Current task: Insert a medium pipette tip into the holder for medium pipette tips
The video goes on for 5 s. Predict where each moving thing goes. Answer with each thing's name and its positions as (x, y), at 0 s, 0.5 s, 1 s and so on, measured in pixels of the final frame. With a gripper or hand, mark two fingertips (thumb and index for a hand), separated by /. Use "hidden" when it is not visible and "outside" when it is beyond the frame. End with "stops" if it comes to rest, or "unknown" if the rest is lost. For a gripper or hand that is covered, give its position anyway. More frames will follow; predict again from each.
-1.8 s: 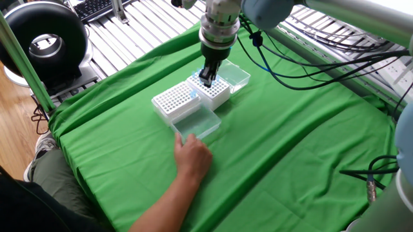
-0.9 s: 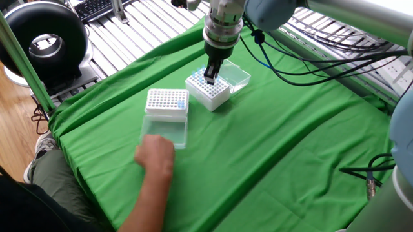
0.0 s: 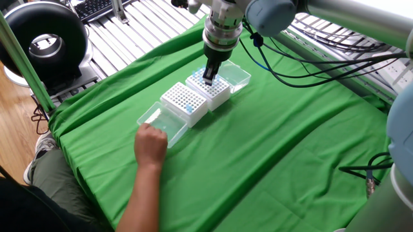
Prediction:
blue pipette tip: (210, 86) (210, 86) (212, 86) (212, 86) (212, 86) (212, 86) (212, 86) (212, 85) (212, 83) (211, 79) (211, 75)
hand on the right: (139, 130)/(145, 124) (128, 131)/(132, 125) (134, 130)/(139, 123) (158, 127)/(168, 121) (199, 120)/(219, 111) (209, 110)/(230, 95) (213, 105)/(233, 87) (209, 110)/(231, 96) (195, 118)/(215, 109) (174, 126)/(190, 120) (157, 133)/(170, 129)
gripper: (208, 85)/(211, 79) (209, 83)/(209, 82) (211, 82)/(211, 82) (210, 86)/(214, 78) (213, 87)/(216, 79) (213, 87)/(215, 80) (212, 86)/(214, 81) (212, 83)/(212, 83) (214, 80)/(215, 79) (215, 73)/(215, 73) (209, 68)/(209, 68)

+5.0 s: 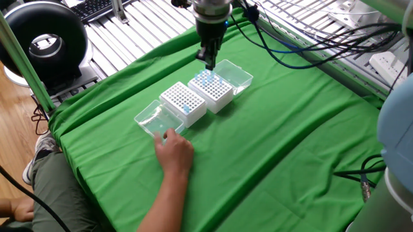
blue pipette tip: (211, 75) (196, 75) (185, 81) (180, 88) (181, 91) (183, 94) (184, 97) (184, 99) stops
gripper: (210, 69)/(210, 69) (197, 68)/(197, 68) (183, 74)/(183, 74) (178, 81)/(178, 81) (179, 86)/(179, 86) (181, 89)/(181, 89) (183, 91)/(183, 90) (180, 92)/(184, 89) (181, 95)/(187, 88) (189, 88)/(194, 81) (208, 81)/(211, 74)

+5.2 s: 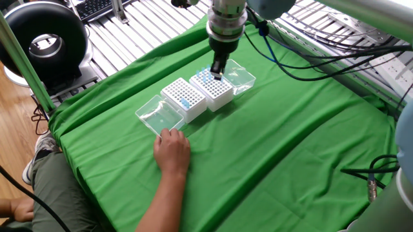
blue pipette tip: (222, 81) (222, 81) (222, 81) (222, 81) (222, 81) (222, 81) (222, 81) (221, 78) (219, 73) (207, 67) (189, 68)
gripper: (216, 81)/(220, 72) (219, 85)/(226, 76) (221, 81)/(227, 73) (220, 81)/(225, 74) (219, 82)/(223, 76) (219, 82)/(221, 79) (221, 80)/(222, 80) (223, 75)/(223, 75) (218, 65)/(219, 65) (203, 60)/(203, 60) (179, 62)/(179, 61)

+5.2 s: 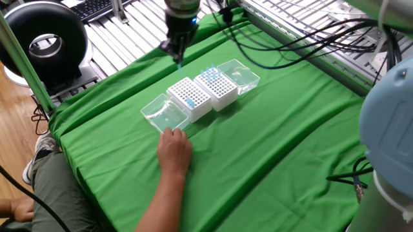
blue pipette tip: (180, 69) (178, 78) (176, 85) (178, 89) (178, 91) (179, 92) (180, 93) (181, 96) stops
gripper: (176, 63)/(176, 62) (169, 70)/(169, 70) (176, 79)/(176, 78) (177, 83)/(177, 83) (176, 84)/(177, 84) (177, 85)/(177, 85) (177, 87)/(179, 85) (176, 91)/(183, 85) (185, 88)/(190, 82) (202, 81)/(206, 75) (206, 80)/(210, 74)

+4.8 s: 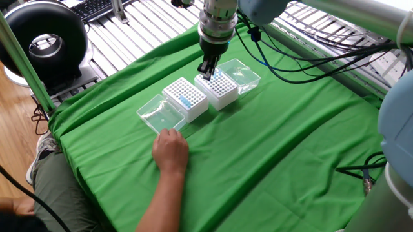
white pipette tip box with clear lid: (173, 107) (173, 107) (173, 107) (172, 109) (172, 109) (172, 109) (172, 109) (171, 109) (168, 110) (165, 109) (161, 105)
blue pipette tip: (184, 101) (184, 101) (184, 101) (183, 101) (183, 101) (183, 101) (183, 101) (182, 101) (179, 102) (176, 100) (172, 99)
blue pipette tip: (181, 99) (181, 99) (181, 99) (181, 99) (181, 99) (181, 99) (181, 99) (180, 99) (177, 100) (174, 99) (170, 97)
blue pipette tip: (203, 73) (203, 73) (203, 73) (204, 75) (206, 77) (209, 74) (212, 72) (210, 69) (197, 68) (177, 73) (159, 79)
hand on the right: (158, 135)/(165, 129) (158, 135)/(165, 129) (164, 134)/(172, 126) (191, 122)/(207, 106) (212, 106)/(231, 85) (212, 105)/(234, 86) (212, 102)/(236, 86) (210, 99)/(228, 85) (204, 103)/(218, 90) (179, 117)/(194, 104) (146, 132)/(159, 123)
gripper: (206, 80)/(210, 74) (207, 79)/(210, 73) (206, 80)/(209, 74) (206, 81)/(208, 77) (208, 79)/(209, 79) (212, 74)/(212, 74) (213, 67)/(213, 67) (213, 63)/(213, 63) (192, 62)/(193, 62) (169, 67)/(169, 67) (157, 72)/(157, 72)

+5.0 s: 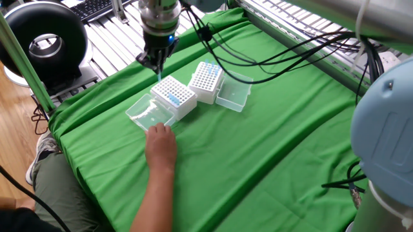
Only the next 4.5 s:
blue pipette tip: (159, 79) (157, 81) (160, 84) (163, 88) (164, 90) (165, 92) (166, 94) stops
gripper: (157, 72)/(157, 72) (155, 77)/(155, 76) (160, 80)/(160, 80) (161, 83)/(161, 82) (162, 84)/(163, 84) (162, 87)/(166, 84) (164, 90)/(170, 85) (176, 88)/(181, 83) (195, 82)/(199, 76) (209, 77)/(212, 70)

